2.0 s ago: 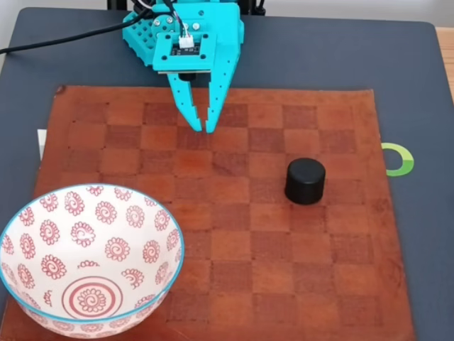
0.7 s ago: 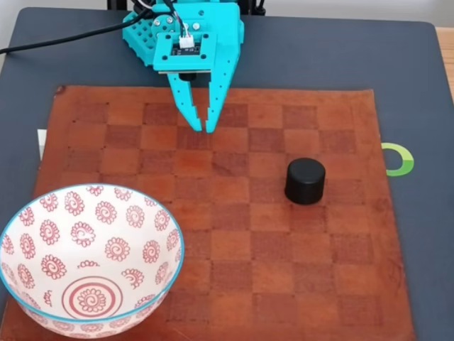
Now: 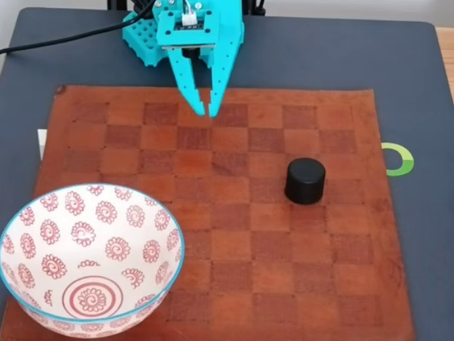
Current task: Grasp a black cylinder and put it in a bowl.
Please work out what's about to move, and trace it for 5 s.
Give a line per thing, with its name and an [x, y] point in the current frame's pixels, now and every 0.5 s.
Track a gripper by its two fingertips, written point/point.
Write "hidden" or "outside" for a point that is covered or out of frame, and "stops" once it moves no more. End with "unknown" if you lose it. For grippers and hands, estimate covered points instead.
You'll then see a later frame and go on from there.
turquoise gripper: [201, 114]/[213, 116] [198, 81]/[209, 82] [210, 78]/[221, 80] [236, 104]/[266, 103] [266, 136]/[326, 130] [277, 170]/[343, 161] [270, 187]/[334, 177] [286, 187]/[330, 178] [289, 183]/[333, 173] [299, 174]/[337, 166] [278, 178]/[338, 170]

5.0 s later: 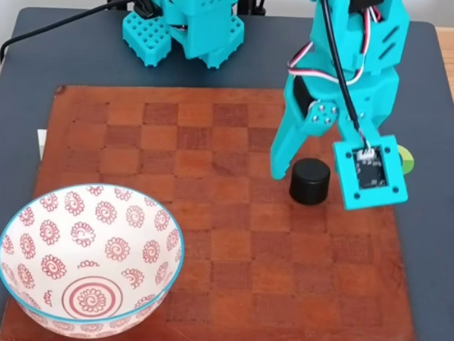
black cylinder: [310, 182] [309, 181] [308, 171] [287, 141] [209, 152] [124, 177] [106, 240] [92, 290] stops
turquoise gripper: [278, 178]/[338, 170] [280, 187]/[330, 178] [286, 177]/[328, 170] [264, 148]/[308, 142] [182, 160]/[231, 154] [96, 181]/[148, 177] [86, 217]/[129, 214] [85, 235]/[120, 232] [122, 179]/[148, 179] [159, 124]/[177, 126] [198, 102]/[211, 104]

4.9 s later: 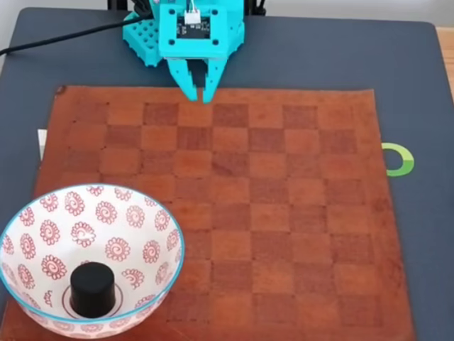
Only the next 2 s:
turquoise gripper: [194, 99]/[206, 102] [211, 111]/[223, 113] [209, 119]/[220, 121] [209, 126]/[220, 127] [209, 130]/[221, 131]

